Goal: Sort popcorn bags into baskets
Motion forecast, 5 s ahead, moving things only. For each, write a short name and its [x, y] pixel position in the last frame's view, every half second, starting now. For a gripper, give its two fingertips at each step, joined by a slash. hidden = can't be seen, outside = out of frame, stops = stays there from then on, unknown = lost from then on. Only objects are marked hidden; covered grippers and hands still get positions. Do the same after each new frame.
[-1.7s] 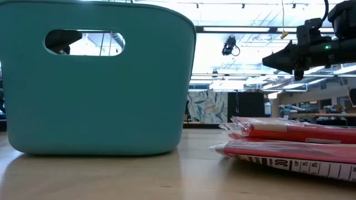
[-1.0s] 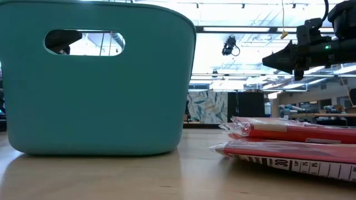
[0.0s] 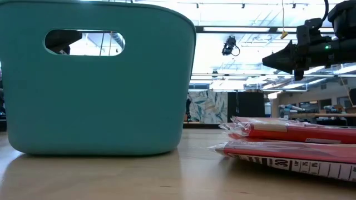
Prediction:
red popcorn bag: [264, 122] [264, 122] [264, 122] [264, 122] [264, 122] [264, 122] [264, 122] [264, 120] [247, 102] [193, 57] [139, 11]
robot's left gripper: [79, 39]/[79, 39] [79, 39]/[79, 39] [79, 29]/[79, 29] [79, 29]/[79, 28] [81, 27]/[81, 27] [85, 33]/[85, 33] stops
robot's right gripper: [262, 61]/[262, 63] [262, 61]/[262, 63] [262, 61]/[262, 63] [262, 52]/[262, 56] [254, 79]/[254, 81] [258, 104]/[257, 104] [266, 118]/[261, 117] [269, 128]/[268, 128] [242, 85]/[242, 85] [202, 21]/[202, 21] [160, 3]/[160, 3]

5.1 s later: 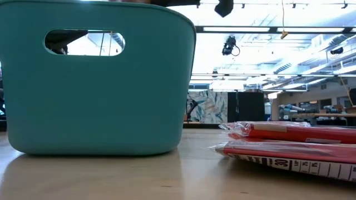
red popcorn bag: [325, 129] [325, 129] [325, 129] [325, 129] [325, 129] [325, 129] [326, 130] [289, 108] [226, 68] [162, 29] hidden
robot's left gripper: [85, 35]/[85, 35] [85, 35]/[85, 35] [85, 34]/[85, 34] [85, 34]/[85, 34] [85, 34]/[85, 33] [83, 17]/[83, 17] [83, 16]/[83, 16] [83, 16]/[83, 16] [84, 16]/[83, 16] [84, 17]/[84, 17] [84, 20]/[84, 19]
robot's right gripper: [152, 3]/[152, 3] [149, 66]/[147, 63] [160, 55]/[151, 45] [214, 61]/[208, 59] [256, 84]/[251, 86] [290, 108]/[283, 106] [311, 133]/[300, 125] [306, 134]/[304, 133] [237, 48]/[237, 48] [171, 30]/[168, 29] [162, 76]/[153, 68]

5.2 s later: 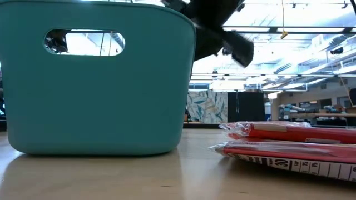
red popcorn bag: [296, 134] [296, 134] [296, 134] [298, 136] [299, 135] [301, 143] [265, 93] [236, 53] hidden hidden hidden
red popcorn bag: [300, 158] [300, 158] [301, 157] [305, 154] [306, 151] [307, 150] stops
robot's right gripper: [170, 68]/[160, 58] [231, 63]/[219, 66] [319, 87]/[284, 89] [336, 139]/[301, 123] [328, 126]/[305, 115] [325, 145]/[308, 133] [294, 105]/[293, 105] [215, 29]/[214, 29] [162, 22]/[161, 21] [175, 60]/[162, 52] [228, 65]/[218, 60]

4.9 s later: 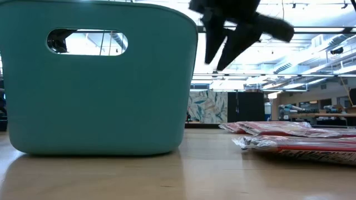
red popcorn bag: [274, 128] [274, 128] [274, 128] [274, 128] [273, 129] [262, 112] [238, 61] hidden hidden hidden hidden
robot's right gripper: [219, 69]/[208, 62] [267, 80]/[258, 78] [271, 106]/[266, 105] [270, 119]/[265, 119] [273, 132]/[270, 132] [263, 105]/[262, 105] [245, 53]/[244, 53] [167, 18]/[168, 20] [140, 39]/[144, 51] [181, 32]/[184, 43] [240, 92]/[241, 93]

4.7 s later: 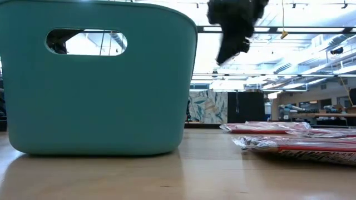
red popcorn bag: [258, 128] [258, 128] [258, 128] [261, 128] [258, 99] [197, 47] [142, 43] hidden hidden hidden hidden
robot's right gripper: [217, 61]/[219, 65] [242, 105]/[243, 105] [248, 118]/[247, 118] [253, 130]/[252, 130] [254, 100]/[254, 100] [190, 37]/[191, 38] [138, 42]/[140, 46] [145, 6]/[149, 26] [242, 44]/[239, 55] [318, 67]/[296, 73] outside/[339, 119]

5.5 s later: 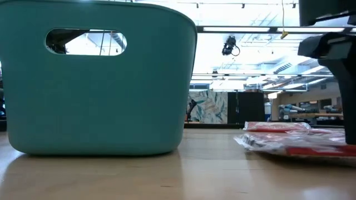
red popcorn bag: [310, 148] [324, 135] [267, 69] [175, 27] [99, 43] [105, 71] [106, 81] stops
robot's right gripper: outside outside [275, 47]/[275, 46] [193, 0]/outside [152, 25]/[152, 25] [151, 47]/[142, 38] [218, 63]/[216, 60] [235, 97]/[236, 94] [265, 117]/[266, 115] [272, 123]/[274, 122] [276, 130]/[276, 130]

